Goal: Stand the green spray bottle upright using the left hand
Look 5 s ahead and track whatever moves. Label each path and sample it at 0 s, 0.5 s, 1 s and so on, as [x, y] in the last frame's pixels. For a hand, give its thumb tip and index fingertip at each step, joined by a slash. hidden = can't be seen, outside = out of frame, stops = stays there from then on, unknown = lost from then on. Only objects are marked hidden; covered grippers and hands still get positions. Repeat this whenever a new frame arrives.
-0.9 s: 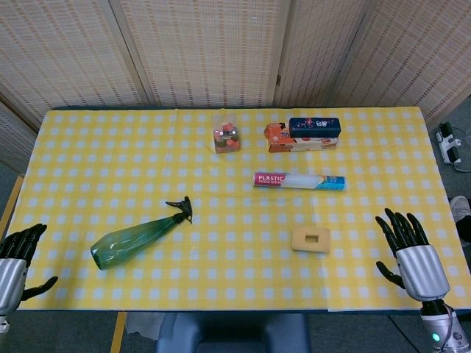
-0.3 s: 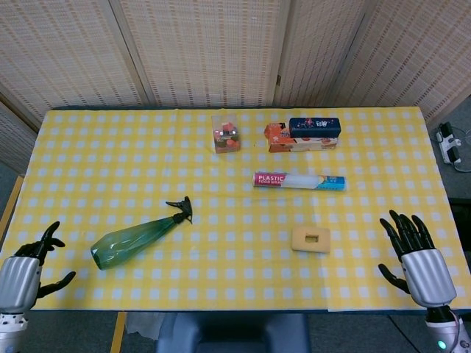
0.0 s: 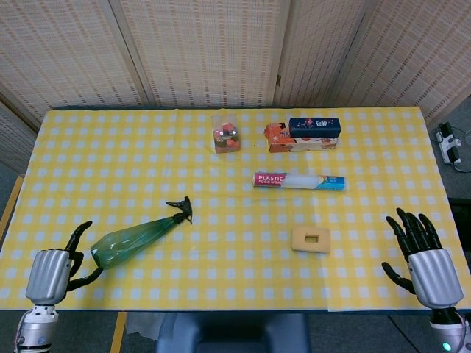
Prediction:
green spray bottle: [138, 238] [138, 238] [138, 238] [138, 238] [138, 238] [135, 239] [132, 236] [131, 215] [133, 199] [133, 206] [130, 206]
left robot hand: [102, 268]/[91, 222] [130, 252]/[129, 213] [166, 241]/[166, 206] [170, 234]/[169, 206] [173, 234]/[175, 207] [172, 233]/[175, 208] [166, 231]/[169, 205] [153, 221]/[154, 188] [134, 204]/[125, 165] [128, 206]/[117, 170] [124, 206]/[111, 174]
right robot hand: [383, 263]/[387, 217] [400, 260]/[412, 212] [404, 256]/[419, 207] [408, 254]/[424, 204] [415, 251]/[433, 200] [420, 250]/[440, 199] [420, 251]/[441, 199] [414, 254]/[433, 202] [405, 255]/[420, 204] [403, 255]/[417, 204] [401, 254]/[414, 204]

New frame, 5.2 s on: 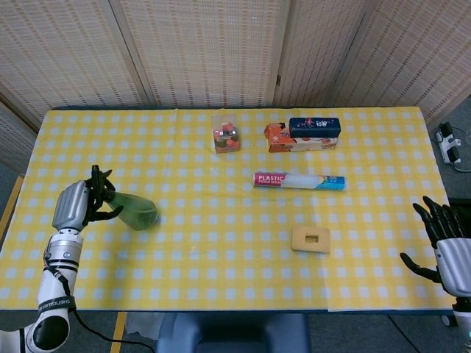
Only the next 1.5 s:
robot's left hand: [100, 198] [102, 201] [109, 205] [107, 207]

